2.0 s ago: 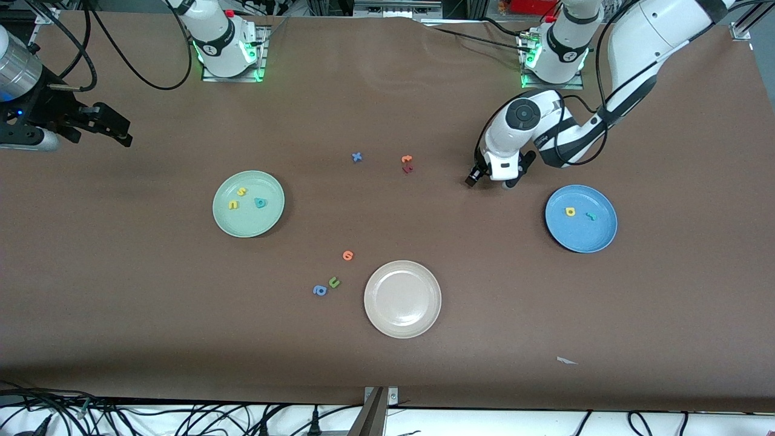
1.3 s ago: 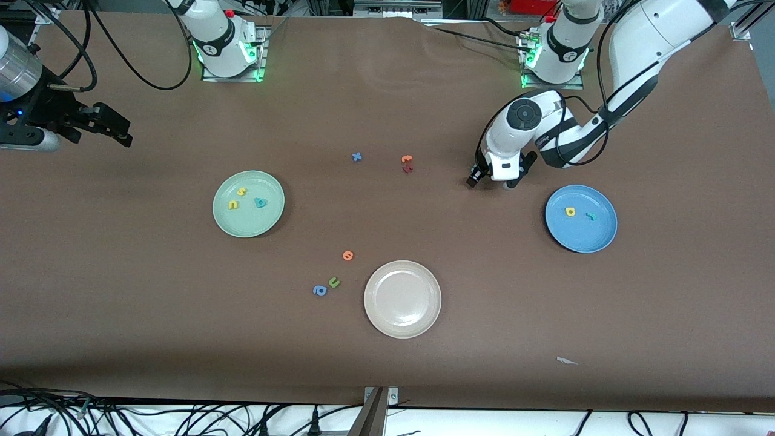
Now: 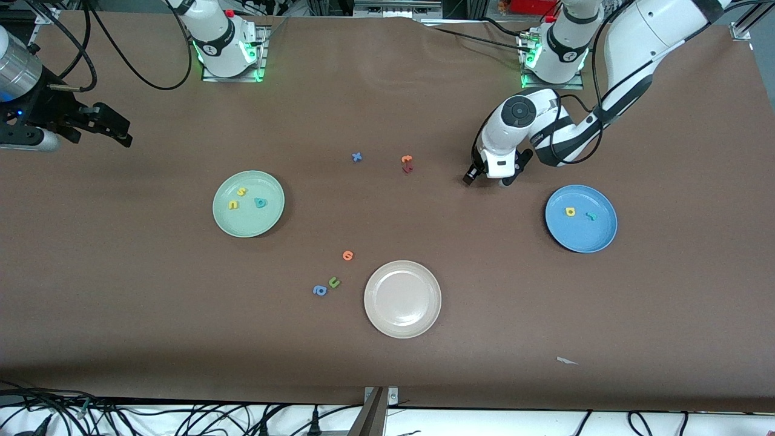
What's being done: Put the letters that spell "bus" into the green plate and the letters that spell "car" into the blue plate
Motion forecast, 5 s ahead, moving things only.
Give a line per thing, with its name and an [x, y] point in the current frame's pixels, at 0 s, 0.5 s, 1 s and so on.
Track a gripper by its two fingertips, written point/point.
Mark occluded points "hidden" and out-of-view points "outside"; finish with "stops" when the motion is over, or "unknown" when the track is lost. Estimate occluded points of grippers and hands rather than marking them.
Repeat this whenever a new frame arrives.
robot's left gripper: [468, 178]/[479, 165] [466, 177]/[477, 163] [466, 177]/[477, 163] [469, 175]/[475, 167] [472, 176]/[477, 170] [486, 186]/[490, 179] [542, 200]/[548, 194] [586, 200]/[593, 195] [597, 212]/[617, 198] [615, 231]/[646, 213] [634, 247]/[666, 231]

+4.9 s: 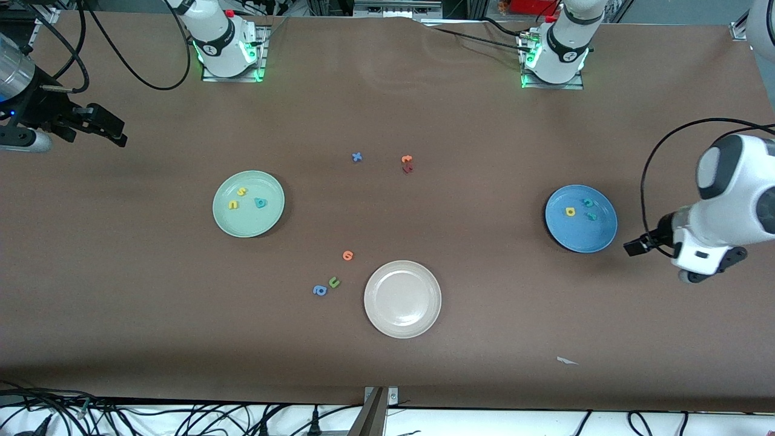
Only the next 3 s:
robot's left gripper: [627, 246]/[660, 229] [641, 238]/[676, 222] [652, 208]/[690, 192] [653, 211]/[690, 198] stops

